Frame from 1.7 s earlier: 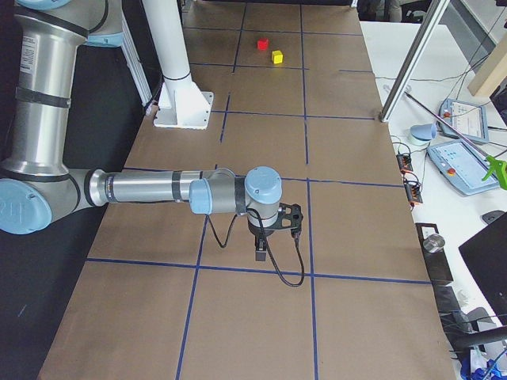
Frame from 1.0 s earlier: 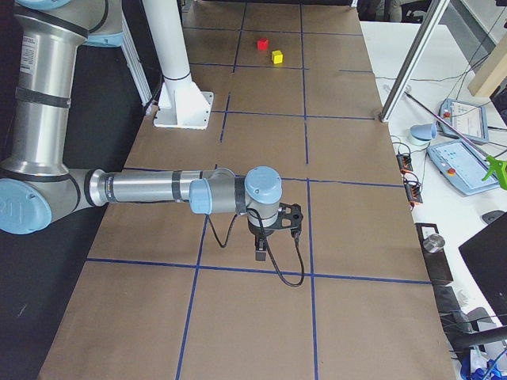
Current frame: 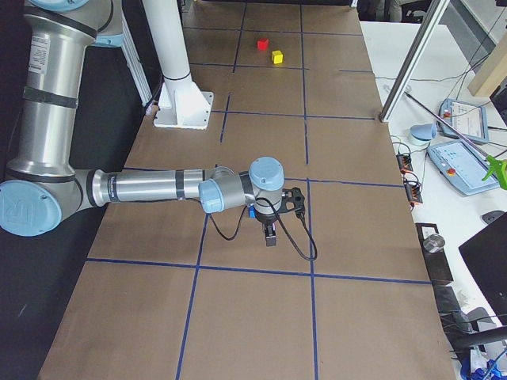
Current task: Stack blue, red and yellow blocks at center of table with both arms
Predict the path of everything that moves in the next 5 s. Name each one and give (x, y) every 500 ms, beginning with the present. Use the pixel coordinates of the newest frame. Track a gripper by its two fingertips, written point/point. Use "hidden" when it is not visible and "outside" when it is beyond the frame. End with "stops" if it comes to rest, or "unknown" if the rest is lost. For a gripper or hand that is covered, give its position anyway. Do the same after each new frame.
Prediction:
blue block: (256, 209) (256, 209) (256, 209) (256, 209) (256, 209) (256, 210) (266, 178) (276, 146) (276, 134) (277, 122) (277, 111)
robot's right gripper: (265, 218)/(269, 243) (269, 197)/(271, 220) (265, 190)/(266, 211) (258, 191)/(260, 211) (255, 197)/(257, 216) (254, 201)/(256, 218) (260, 189)/(262, 200) (276, 137)/(277, 146) (283, 107)/(282, 115) (280, 105)/(279, 112) (277, 107)/(276, 114)

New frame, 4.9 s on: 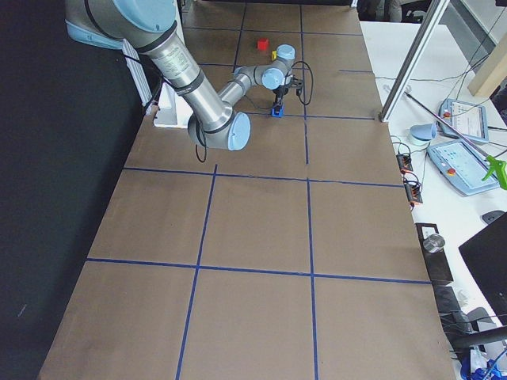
robot's left gripper: outside outside outside/(275, 4) (274, 23)/(268, 28) (266, 30)/(260, 37) (263, 36)/(258, 42) (264, 39)/(259, 46) (263, 43)/(260, 47) (267, 42)/(265, 46) (268, 51)/(266, 56) (277, 76)/(277, 81)
robot's right gripper: (278, 107)/(276, 113) (278, 102)/(277, 113) (282, 89)/(281, 102) (286, 95)/(285, 109) (287, 99)/(287, 114) (287, 98)/(287, 112) (286, 98)/(286, 112) (286, 98)/(286, 112) (285, 98)/(284, 113) (286, 100)/(285, 115) (285, 111)/(284, 126)

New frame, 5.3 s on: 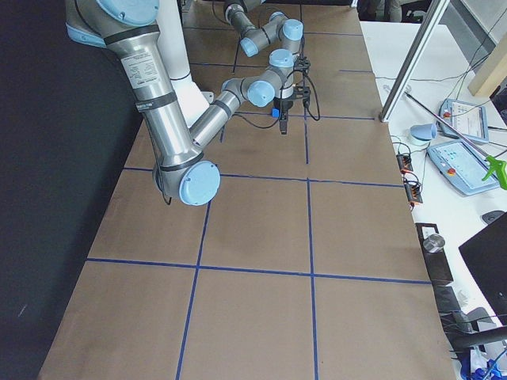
robot's left gripper: (281, 89)/(280, 95) (277, 99)/(276, 106) stops

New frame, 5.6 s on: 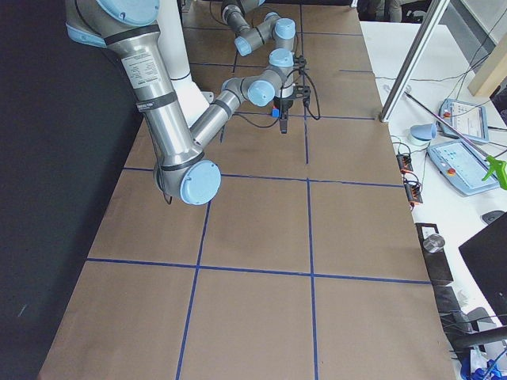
robot's left gripper: (280, 92)/(278, 102) (284, 69)/(282, 77) (280, 47)/(277, 56) (274, 42)/(274, 51) (274, 45)/(277, 53) (274, 48)/(278, 56) (275, 50)/(279, 59) (276, 54)/(279, 60) (277, 56)/(279, 61) (282, 56)/(284, 60) (280, 70)/(281, 74)
robot's right gripper: (284, 117)/(284, 132) (285, 118)/(285, 133) (285, 121)/(285, 137) (288, 124)/(288, 140) (288, 125)/(288, 141) (288, 125)/(287, 141) (288, 125)/(287, 141) (287, 125)/(286, 141) (286, 125)/(286, 141) (287, 125)/(287, 141) (290, 128)/(290, 145)

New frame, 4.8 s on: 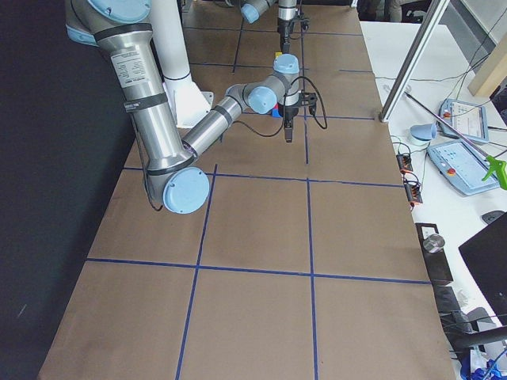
robot's left gripper: (282, 60)/(283, 64) (284, 81)/(284, 86) (288, 86)/(288, 93) (284, 89)/(285, 96) (283, 90)/(284, 97) (283, 90)/(284, 96) (283, 90)/(283, 96) (282, 90)/(283, 97) (281, 91)/(281, 98) (279, 87)/(279, 98) (280, 75)/(280, 85)
robot's right gripper: (289, 125)/(289, 141) (289, 135)/(290, 152) stops

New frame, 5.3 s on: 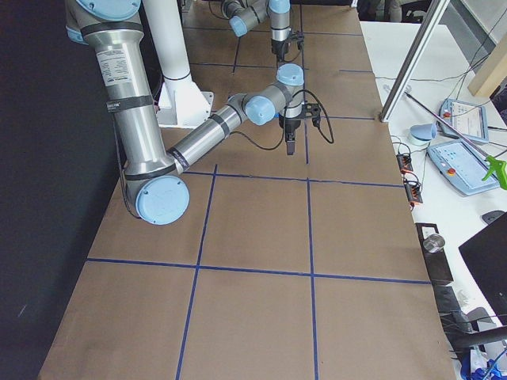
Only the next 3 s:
robot's left gripper: (282, 63)/(281, 72) (287, 39)/(284, 47) (290, 8)/(284, 15) outside stops
robot's right gripper: (289, 137)/(291, 154) (292, 148)/(294, 166) (286, 177)/(290, 198) (277, 206)/(280, 231) (275, 216)/(277, 242) (273, 222)/(274, 248) (273, 222)/(274, 248)

